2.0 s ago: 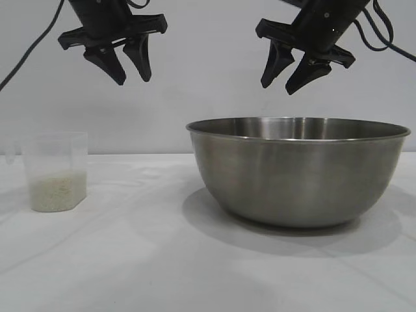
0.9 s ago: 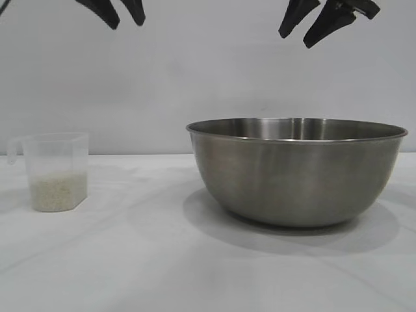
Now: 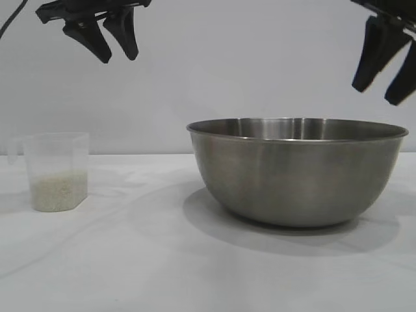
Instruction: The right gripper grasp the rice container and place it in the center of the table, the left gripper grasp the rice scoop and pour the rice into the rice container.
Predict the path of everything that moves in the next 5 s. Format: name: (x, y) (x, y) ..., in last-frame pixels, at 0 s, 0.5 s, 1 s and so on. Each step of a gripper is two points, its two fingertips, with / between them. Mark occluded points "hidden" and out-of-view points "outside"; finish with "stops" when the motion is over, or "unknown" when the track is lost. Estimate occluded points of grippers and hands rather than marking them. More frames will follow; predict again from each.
stainless steel bowl: (297, 171) (297, 171) (287, 177) (252, 180) (235, 178) stops
left gripper: (106, 62)/(133, 59) (107, 60)/(134, 57) (107, 60)/(134, 57) (107, 60)/(134, 57) (107, 60)/(134, 57) (107, 60)/(134, 57) (107, 60)/(134, 57) (106, 60)/(133, 57) (105, 59)/(132, 56) (103, 56)/(129, 54) (57, 42)/(86, 43)
right gripper: (358, 90)/(391, 103) (374, 140)/(408, 150) (356, 154)/(374, 154) (321, 155)/(337, 155) (301, 146)/(320, 148) (293, 119)/(333, 124) (367, 62)/(410, 70) outside outside outside outside

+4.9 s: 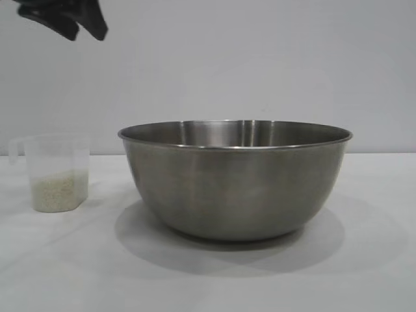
clear plastic rice scoop: (55, 172) (55, 172) (55, 172) (55, 172) (55, 172) (55, 172) (57, 172) (57, 168) (81, 114) (121, 74) (168, 77)
left gripper: (73, 40)/(102, 40) (3, 50)/(36, 52) outside outside (0, 140)/(4, 159) (9, 146)/(21, 158) (26, 156)/(35, 156) (48, 153)/(54, 153) (69, 98)/(75, 99) (112, 41)/(116, 44) (171, 42)/(176, 37)

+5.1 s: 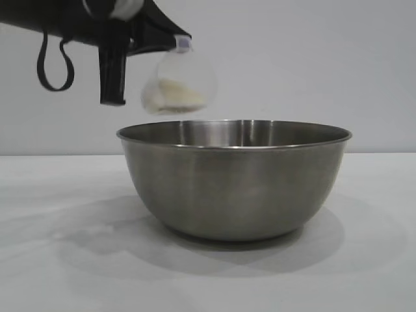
clear plastic rice scoop: (179, 79) (200, 91) (221, 79) (220, 69) (218, 55) (166, 78) (42, 118) (35, 171) (39, 173) stops
left gripper: (185, 44)/(190, 37) (222, 59)/(228, 51) (246, 43)/(253, 35) (246, 33)/(253, 25) (228, 22)/(233, 17) (150, 56)/(155, 54) (28, 93)/(33, 94) (23, 139)/(28, 140) (0, 146)/(3, 159) outside outside

